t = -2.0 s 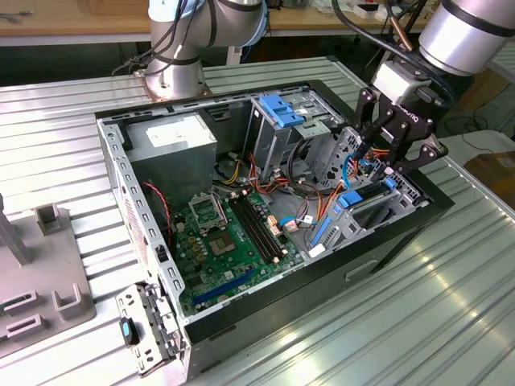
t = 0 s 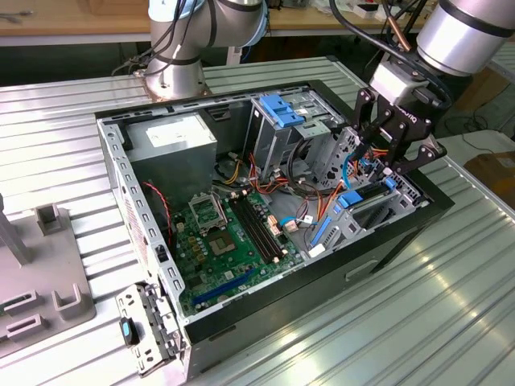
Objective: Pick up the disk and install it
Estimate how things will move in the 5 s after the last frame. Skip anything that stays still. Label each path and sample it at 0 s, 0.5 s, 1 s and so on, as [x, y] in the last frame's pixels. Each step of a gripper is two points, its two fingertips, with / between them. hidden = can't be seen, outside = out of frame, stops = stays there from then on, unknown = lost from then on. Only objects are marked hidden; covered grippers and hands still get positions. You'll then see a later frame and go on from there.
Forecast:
gripper: [360, 157]/[378, 176] [366, 155]/[384, 174] [367, 159]/[385, 177] [366, 160]/[384, 179] [368, 163]/[381, 177] [373, 169]/[375, 172] [374, 172]/[377, 174] [376, 176]/[379, 179] [374, 178]/[377, 181] stops

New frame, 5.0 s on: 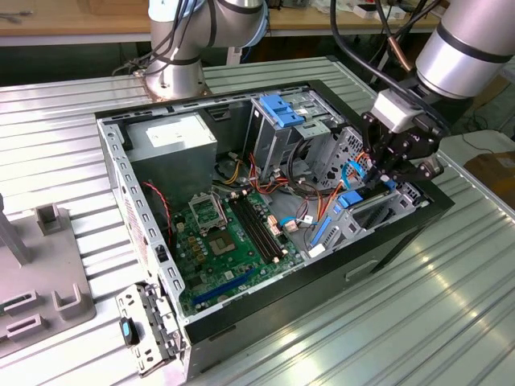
gripper: [372, 179]/[375, 181] [371, 179]/[374, 182] [371, 179]/[374, 182] [371, 180]/[374, 182] [371, 180]/[374, 183] [370, 181]/[373, 184] [369, 182]/[372, 185] [369, 182]/[372, 185] [368, 180]/[374, 186] [376, 167]/[383, 173] [381, 158]/[388, 165]

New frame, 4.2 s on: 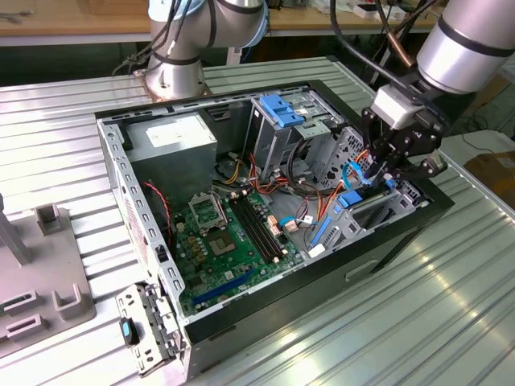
gripper: [370, 177]/[376, 184] [379, 161]/[386, 168] [381, 158]/[388, 164] [381, 158]/[388, 164] [386, 154]/[393, 160] [390, 152]/[397, 158] stops

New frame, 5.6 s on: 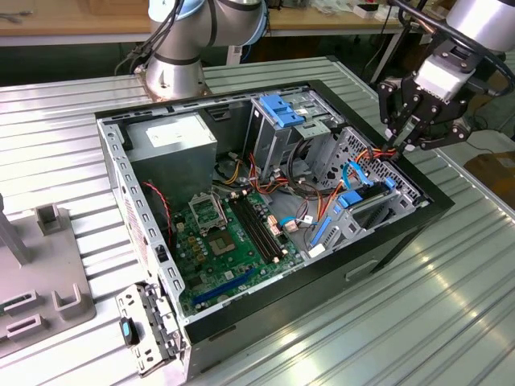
gripper: [388, 148]/[396, 153] [388, 147]/[396, 152] [389, 145]/[397, 150] [391, 142]/[399, 147] [392, 142]/[400, 146] [394, 140]/[402, 145] [400, 138]/[408, 142] [409, 135]/[417, 139] [411, 135]/[419, 138] [410, 134]/[418, 138] [407, 130]/[414, 134]

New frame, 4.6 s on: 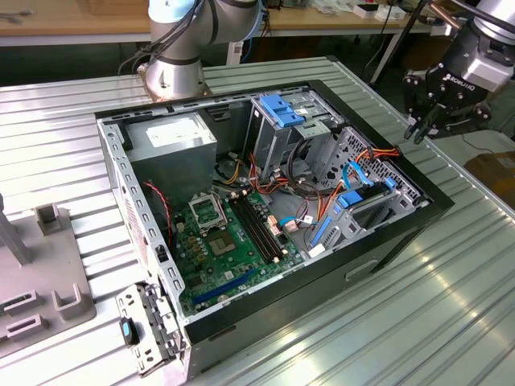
gripper: [409, 133]/[417, 137] [407, 130]/[415, 134] [405, 130]/[413, 133] [404, 131]/[412, 133] [405, 132]/[412, 134] [407, 136]/[414, 138] [404, 143]/[412, 145] stops

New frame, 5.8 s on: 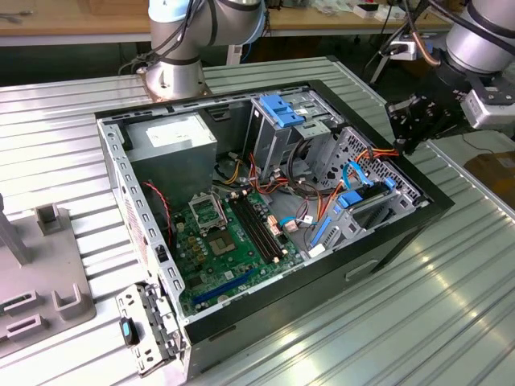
multicolored SATA power cable: [368, 156] [368, 156] [368, 156] [368, 156] [368, 156] [368, 156] [368, 156] [370, 155] [371, 154] [364, 156] [357, 158]
gripper: [399, 147]/[407, 148] [398, 149]/[406, 148] [398, 149]/[406, 149] [398, 149]/[405, 149] [398, 149]/[405, 149] [400, 149]/[404, 149] [400, 149]/[404, 149] [402, 146]/[406, 146] [404, 144]/[407, 144] [395, 146]/[399, 146] [386, 149]/[390, 149]

